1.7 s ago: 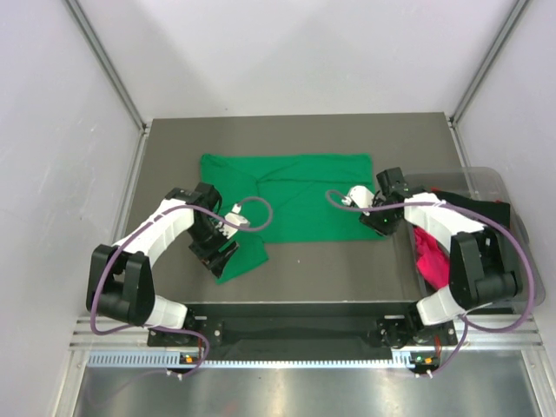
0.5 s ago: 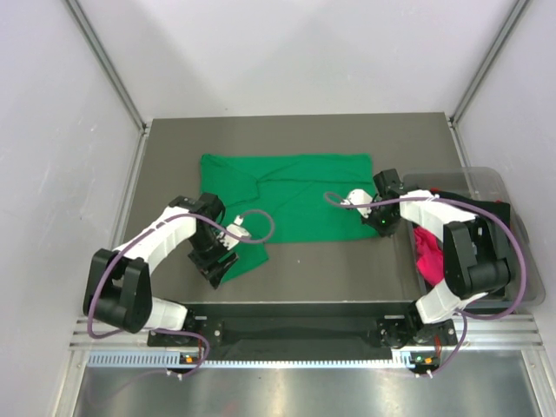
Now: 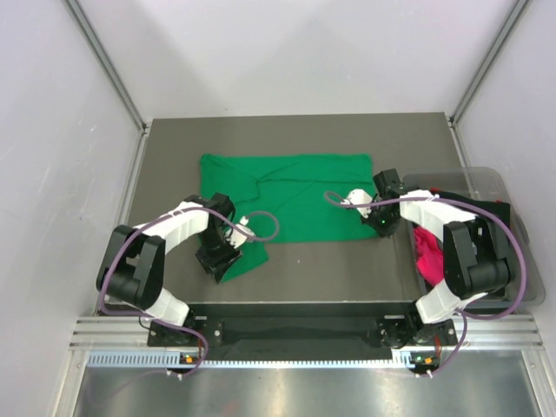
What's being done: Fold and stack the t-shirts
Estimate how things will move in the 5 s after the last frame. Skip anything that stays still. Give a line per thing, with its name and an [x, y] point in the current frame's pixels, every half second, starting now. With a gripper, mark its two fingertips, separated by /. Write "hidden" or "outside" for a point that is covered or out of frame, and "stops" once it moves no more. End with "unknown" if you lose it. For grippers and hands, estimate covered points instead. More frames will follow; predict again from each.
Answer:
green t-shirt: [281, 206] [281, 206] [281, 206] [281, 206] [281, 206] [283, 200] [285, 193] [287, 187] [287, 182] stops
robot's left gripper: [210, 274]/[218, 283] [212, 276]/[218, 284] [211, 279]/[215, 285] [216, 273]/[223, 280] [219, 275]/[224, 282] [217, 279]/[217, 279] [221, 227]/[221, 227] [217, 180]/[217, 180] [219, 165]/[219, 165] [209, 168]/[209, 168] [200, 160]/[214, 169]
robot's right gripper: [383, 235]/[383, 235] [382, 235]/[382, 235] [382, 235]/[382, 235] [382, 235]/[382, 235] [382, 235]/[382, 235] [382, 233]/[382, 233] [380, 195]/[380, 195] [376, 174]/[376, 174] [368, 157]/[368, 157] [365, 153]/[365, 153] [364, 158]/[370, 154]

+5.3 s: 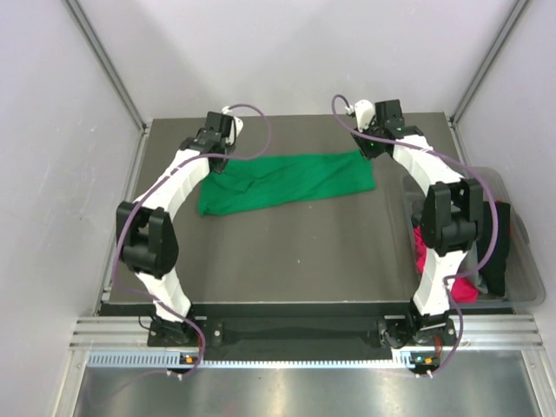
robot's left gripper: [198, 159]/[212, 167] [185, 213]/[199, 217] [199, 217]/[209, 219] [201, 216]/[206, 217] [197, 214]/[197, 214] [194, 221]/[195, 221] [191, 212]/[196, 214] [206, 222]/[206, 222] [202, 205]/[209, 208] [219, 183]/[225, 185] [225, 192]/[231, 194]
robot's right gripper: [362, 154]/[368, 150] [352, 185]/[356, 181] [352, 182]/[356, 178] stops

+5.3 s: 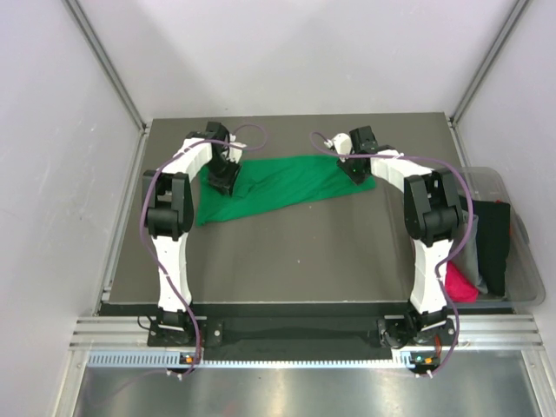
robot's left gripper: [225, 195]/[231, 197] [228, 196]/[228, 196] [231, 174]/[231, 174] [227, 167]/[233, 169] [211, 193]/[219, 200] [201, 213]/[208, 220] [201, 218]/[205, 222] [202, 217]/[202, 217] [198, 177]/[198, 177] [182, 155]/[202, 170] [189, 165]/[215, 173]
robot's right gripper: [355, 182]/[359, 179] [355, 182]/[359, 179] [355, 182]/[359, 179] [355, 182]/[359, 179] [356, 193]/[361, 188] [362, 198]/[368, 192] [365, 195]/[373, 188] [371, 187]/[371, 187] [362, 218]/[362, 218] [316, 254]/[316, 247] [323, 215]/[325, 209]

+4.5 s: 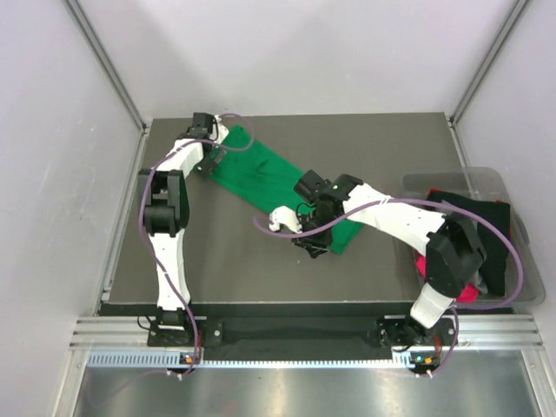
green t-shirt: [282, 189] [282, 189] [282, 189] [282, 189] [282, 189] [282, 189] [282, 189] [282, 191] [280, 203] [272, 206] [268, 207]
robot's left gripper: [182, 156]/[202, 171] [191, 167]/[216, 174] [197, 196]/[210, 195] [196, 188]/[208, 184] [194, 179]/[205, 175] [194, 179]/[205, 175] [194, 179]/[205, 175] [194, 173]/[204, 169] [195, 162]/[202, 159] [205, 153]/[205, 153] [206, 140]/[218, 137]
robot's right gripper: [314, 255]/[314, 249] [323, 213]/[325, 207] [346, 205]/[349, 200] [358, 214]/[361, 209] [363, 219]/[366, 214] [364, 212]/[368, 207] [357, 216]/[360, 211] [359, 223]/[359, 223] [344, 251]/[344, 250] [327, 261]/[327, 260] [312, 268]/[313, 266]

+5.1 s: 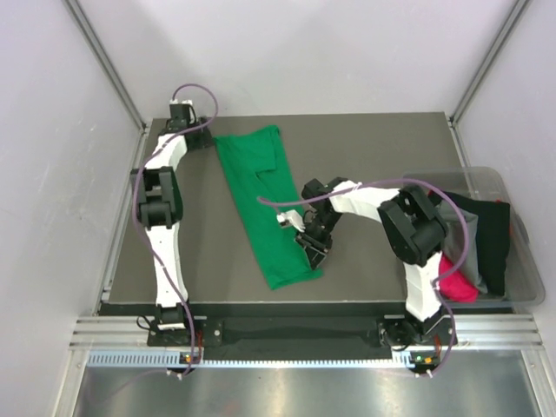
green t-shirt: [268, 206] [268, 206] [268, 206] [268, 206] [268, 206] [268, 206] [268, 203] [266, 196] [262, 185] [258, 175] [258, 175]
robot's left gripper: [192, 149]/[210, 144] [201, 172]/[215, 164] [236, 262]/[246, 250] [247, 270]/[255, 262] [258, 273]/[266, 266] [267, 276]/[271, 273] [268, 274]/[268, 274] [260, 256]/[260, 256] [254, 215]/[254, 215] [245, 191]/[245, 191] [243, 187]/[243, 187]
robot's right gripper: [313, 269]/[314, 266] [324, 257]/[326, 251] [319, 273]/[323, 268] [315, 271]/[320, 268] [320, 266]/[325, 264] [317, 266]/[323, 265] [313, 266]/[317, 266] [314, 263]/[314, 263] [302, 218]/[302, 218] [290, 179]/[290, 179] [286, 171]/[286, 171]

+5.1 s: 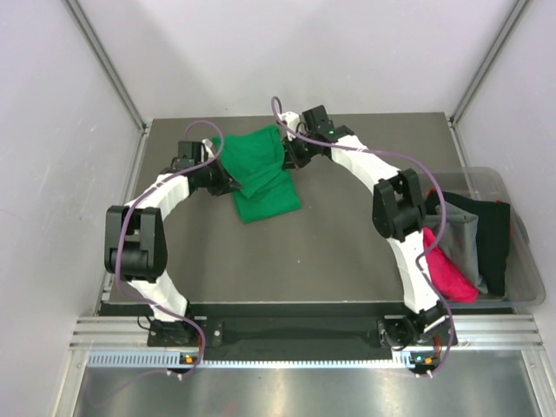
green t-shirt: [258, 175] [258, 175] [258, 175] [258, 174] [257, 174] [257, 173] [264, 175] [277, 182] [280, 184] [281, 181] [281, 172]
robot's left gripper: [241, 187]/[241, 187] [229, 183]/[238, 177] [238, 221]/[247, 209] [245, 231]/[252, 221] [248, 224]/[252, 220] [249, 216]/[249, 216] [252, 199]/[252, 199] [260, 192]/[260, 192] [261, 208]/[261, 208] [257, 186]/[257, 186] [251, 167]/[253, 165]
robot's right gripper: [284, 168]/[284, 168] [287, 170]/[293, 166] [303, 194]/[308, 191] [298, 207]/[304, 206] [293, 207]/[298, 207] [293, 208]/[296, 208] [302, 217]/[302, 217] [313, 198]/[313, 198] [314, 196]/[314, 196] [304, 160]/[304, 160] [292, 140]/[297, 138]

